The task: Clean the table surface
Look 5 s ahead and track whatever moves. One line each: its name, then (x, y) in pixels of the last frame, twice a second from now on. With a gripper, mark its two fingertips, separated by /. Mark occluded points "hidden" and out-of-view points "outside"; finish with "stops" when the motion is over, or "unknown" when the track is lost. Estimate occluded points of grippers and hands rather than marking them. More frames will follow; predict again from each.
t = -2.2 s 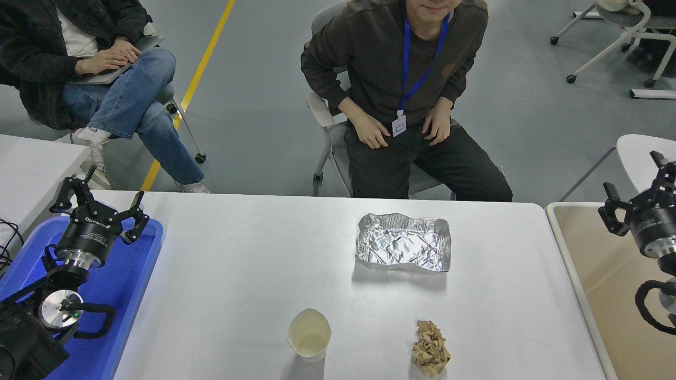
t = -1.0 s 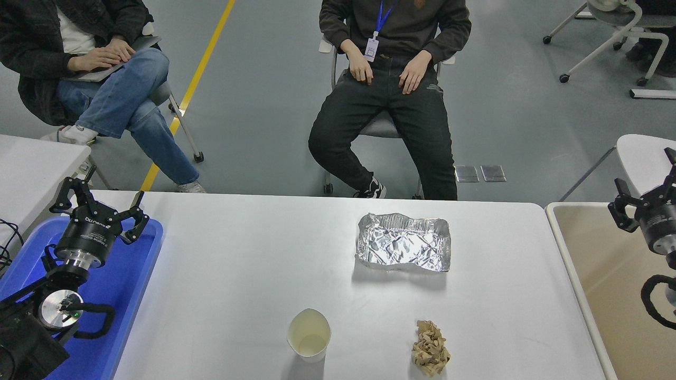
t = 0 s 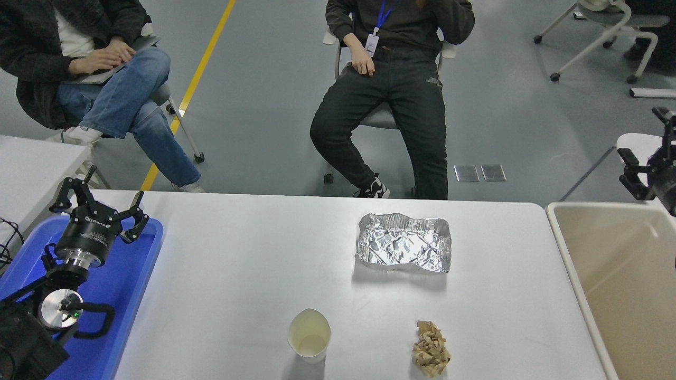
robot's right gripper: (651, 91)/(623, 132) (532, 17)/(546, 51) (331, 94)/(367, 83) (319, 203)/(347, 176) (309, 273)/(336, 248) (298, 317)/(325, 295) (306, 335)/(333, 313) (317, 326)/(342, 304) (316, 329)/(341, 306) (318, 337)/(343, 314) (324, 334)/(332, 323)

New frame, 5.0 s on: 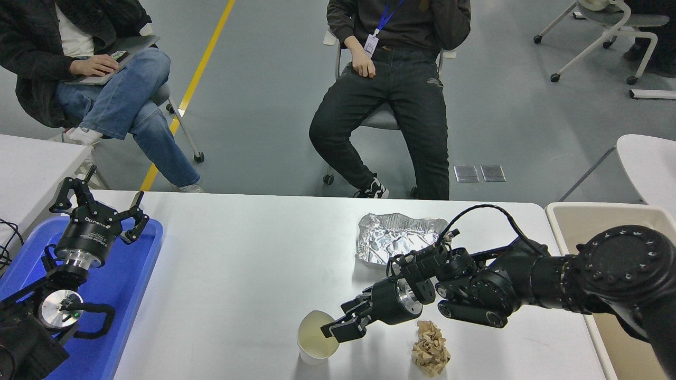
white paper cup: (317, 338) (323, 346) (315, 334) (283, 267) (282, 180) (362, 73) (516, 77) (622, 122) hidden hidden (659, 291)
robot's right gripper: (324, 334)/(332, 324) (329, 338)/(329, 338) (325, 333)/(325, 333) (288, 260)/(288, 260) (288, 156)/(288, 156) (379, 62)/(379, 62) (531, 78)/(531, 78) (652, 138)/(652, 138) outside outside (667, 304)/(667, 304)

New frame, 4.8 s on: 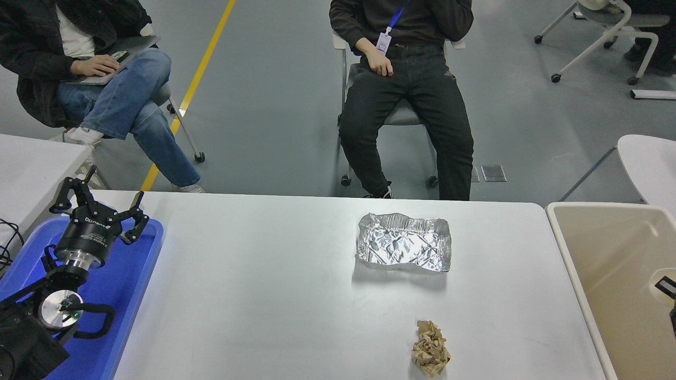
white paper cup: (666, 286) (646, 299) hidden hidden hidden hidden hidden hidden hidden hidden hidden
robot's right gripper: outside (657, 307)/(657, 307) (639, 286)/outside (652, 255)/outside (673, 154)/outside (599, 76)/(604, 117) (538, 83)/(561, 115) (504, 100)/(535, 122) (477, 105)/(510, 123) (513, 86)/(526, 121) (556, 101)/(542, 141)

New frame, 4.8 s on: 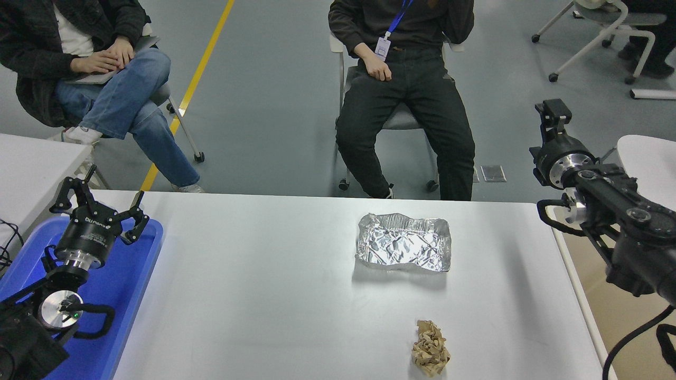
robot's right gripper: (538, 100)/(534, 140) (583, 80)/(560, 120) (580, 99)/(555, 134) (576, 108)/(552, 142) (563, 106)/(560, 141) (518, 137)/(547, 152) (449, 180)/(481, 179) (431, 220)/(462, 213) (428, 245)/(458, 237) (421, 245)/(449, 237) (425, 250)/(452, 242)

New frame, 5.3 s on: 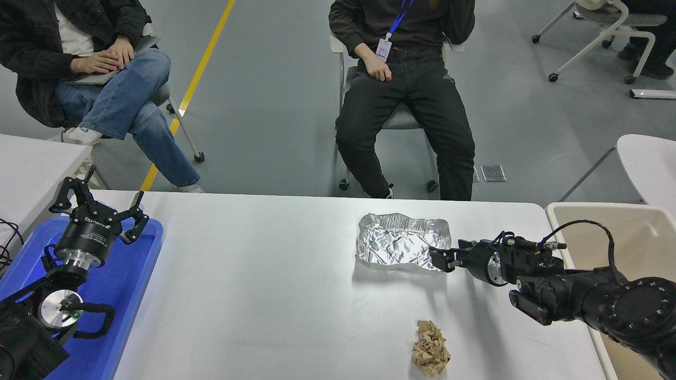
aluminum foil tray: (404, 243) (405, 244) (401, 249) (399, 229) (414, 187) (438, 142) (467, 113) (574, 98) (657, 126) (673, 152) (674, 198)
robot's right gripper: (431, 251)/(447, 246) (438, 249)/(438, 249) (436, 245)/(436, 245) (428, 227)/(428, 227) (446, 185)/(446, 185) (474, 138)/(474, 138) (511, 111)/(511, 111) (629, 111)/(629, 111) outside outside outside

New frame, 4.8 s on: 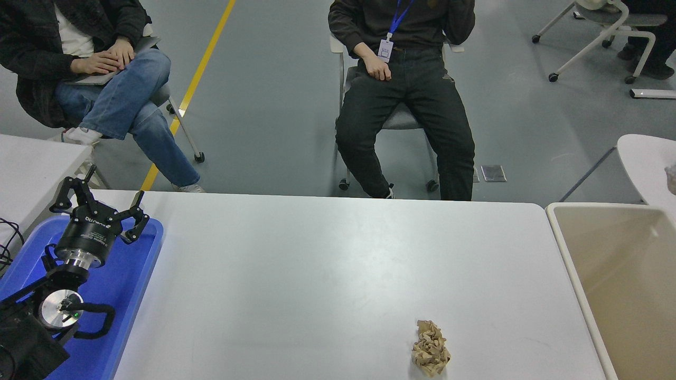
aluminum foil tray: (675, 180) (672, 228) (659, 258) (646, 273) (639, 276) (638, 277) hidden hidden hidden hidden hidden

